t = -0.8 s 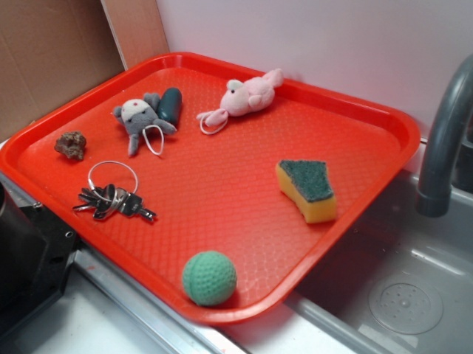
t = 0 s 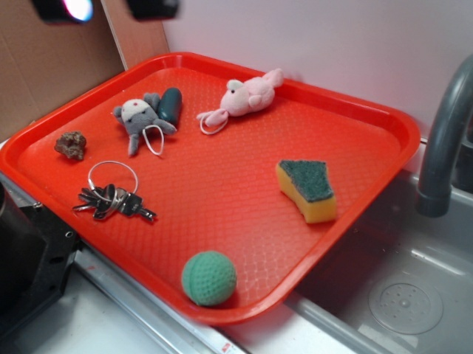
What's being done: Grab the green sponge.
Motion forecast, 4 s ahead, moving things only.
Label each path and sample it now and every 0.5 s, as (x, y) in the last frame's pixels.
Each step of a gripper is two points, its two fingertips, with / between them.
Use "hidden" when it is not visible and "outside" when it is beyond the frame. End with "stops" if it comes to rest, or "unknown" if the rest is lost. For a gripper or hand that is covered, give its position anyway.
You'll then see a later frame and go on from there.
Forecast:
green and yellow sponge: (307, 190) (307, 190) (307, 190) (308, 190) (314, 190) (291, 204) (214, 153) (132, 88) (95, 58)
robot's right gripper: (83, 20)/(150, 17) (149, 37)/(222, 24) (205, 109)/(269, 100) (267, 171)/(335, 165) (294, 179)/(364, 177) (298, 202)/(351, 198) (235, 185)/(266, 188) (148, 69)/(170, 78) (110, 38)/(132, 43)

